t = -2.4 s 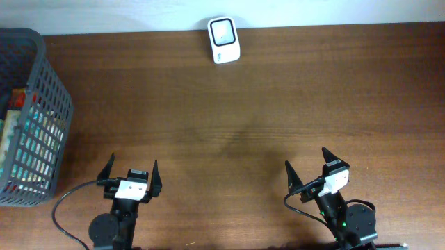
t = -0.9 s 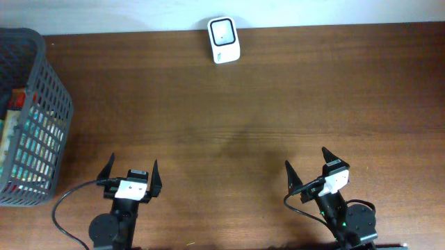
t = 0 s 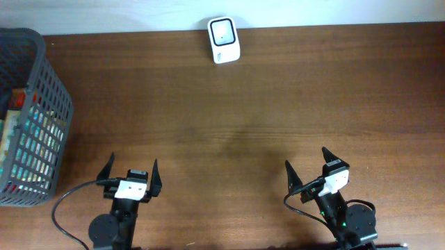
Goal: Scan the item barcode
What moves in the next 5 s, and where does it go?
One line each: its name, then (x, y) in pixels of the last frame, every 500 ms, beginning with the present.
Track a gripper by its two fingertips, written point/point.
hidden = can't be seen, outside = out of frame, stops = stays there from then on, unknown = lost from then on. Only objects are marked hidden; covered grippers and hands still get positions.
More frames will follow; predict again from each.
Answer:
teal plastic pouch: (21, 160) (21, 160) (21, 160) (21, 160) (21, 160) (21, 160) (21, 160) (21, 160) hidden (96, 70) (234, 113)
robot's left gripper: (114, 154)/(153, 160) (108, 135)/(151, 145) (106, 77)/(146, 88) outside/(15, 42) outside outside outside/(19, 137) (18, 148)/(32, 144) outside (125, 42)/(127, 42) (239, 99)/(241, 99)

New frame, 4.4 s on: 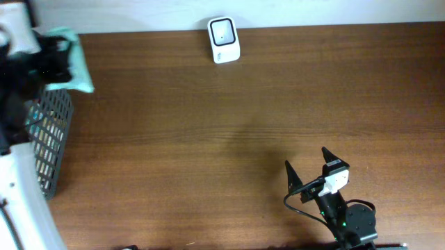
teal plastic pouch: (68, 61) (206, 105) (251, 122) (259, 126) stops
small teal tissue pack: (32, 124) (32, 124) (32, 124) (32, 124) (32, 124) hidden (56, 47) (153, 91) (226, 125) (228, 129) (229, 131)
robot's left gripper: (74, 39)/(77, 38) (221, 90)/(223, 90) (222, 86)/(253, 86) outside/(7, 46) (6, 123)/(34, 104) (34, 122)/(42, 117) (8, 64)/(20, 59) (189, 103)/(198, 104) (213, 126)/(240, 134) (57, 53)/(100, 44) outside/(11, 110)

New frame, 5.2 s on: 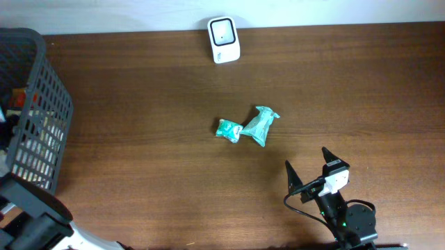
cream and blue snack bag: (25, 143) (27, 143) (8, 139) (2, 125) (103, 96) (196, 126) (204, 134) stops
robot's left gripper: (1, 146)/(34, 130) (22, 151)/(46, 142) (13, 129)/(13, 129) outside (109, 80)/(109, 80) (209, 126)/(209, 126) (206, 104)/(237, 99) outside/(12, 57) outside/(5, 107) outside/(30, 139) (14, 148)/(22, 147)

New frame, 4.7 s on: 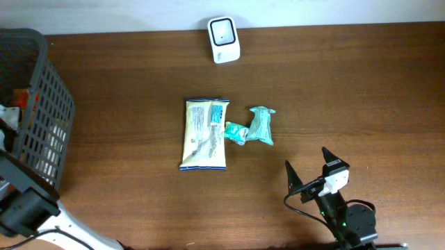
orange spaghetti packet: (17, 141) hidden hidden (97, 110) (174, 122) (182, 132) stops
white tube with gold cap: (47, 160) (47, 160) (47, 160) (47, 160) (47, 160) (47, 160) (47, 160) (47, 160) (46, 133) (44, 99) (43, 66)
robot's left gripper: (2, 149)/(38, 145) (14, 145)/(16, 145) outside (125, 82)/(128, 82) (172, 133)/(176, 133) (101, 57)/(141, 52) outside (23, 150)/(51, 143) (36, 150)/(48, 148) (17, 151)/(18, 151) (38, 53)/(39, 53)

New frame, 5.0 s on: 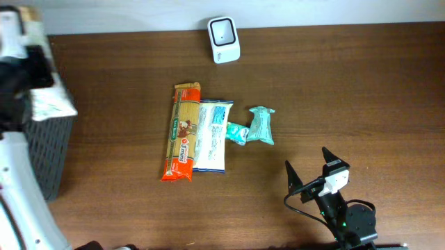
teal plastic pouch: (261, 126) (266, 126) (271, 126) stops
small teal tissue pack: (236, 133) (249, 138) (261, 143) (266, 144) stops
cream and blue snack bag: (209, 136) (221, 137) (234, 138) (239, 138) stops
orange spaghetti packet: (182, 132) (194, 134) (207, 135) (211, 136) stops
white tube with gold cap: (43, 66) (99, 97) (154, 128) (177, 141) stops
small teal tissue pack: hidden hidden (0, 130) (0, 130) (0, 130) (0, 130) (0, 130) hidden hidden hidden (180, 115)
robot's left gripper: (38, 53)/(39, 53) (160, 126)/(160, 126) (175, 132)/(175, 132) (152, 82)/(184, 82) outside/(3, 44) outside/(3, 109) outside/(12, 115) outside/(5, 126) (0, 127)/(2, 126) (78, 60)/(80, 60) (193, 119)/(194, 119)

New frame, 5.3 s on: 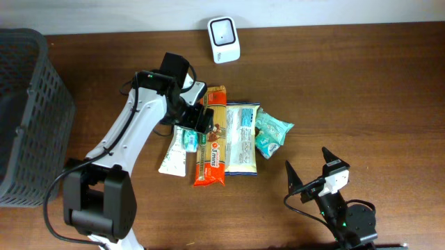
small teal tissue pack: (266, 144) (266, 144) (266, 144) (266, 144) (266, 144) (266, 144) (266, 144) (265, 145) (266, 138) (268, 125) (248, 85)
robot's left gripper: (184, 122)/(212, 127) (125, 82)/(160, 81) (28, 95)/(69, 84) (19, 84)/(63, 78) stops
robot's right gripper: (288, 162)/(321, 149) (288, 162)/(321, 149) (288, 162)/(321, 149) (288, 162)/(321, 149) (289, 161)/(322, 149) (292, 150)/(328, 134) (271, 131)/(301, 123) (266, 139)/(276, 134) (267, 151)/(267, 151) (274, 127)/(274, 127) (253, 88)/(253, 88)

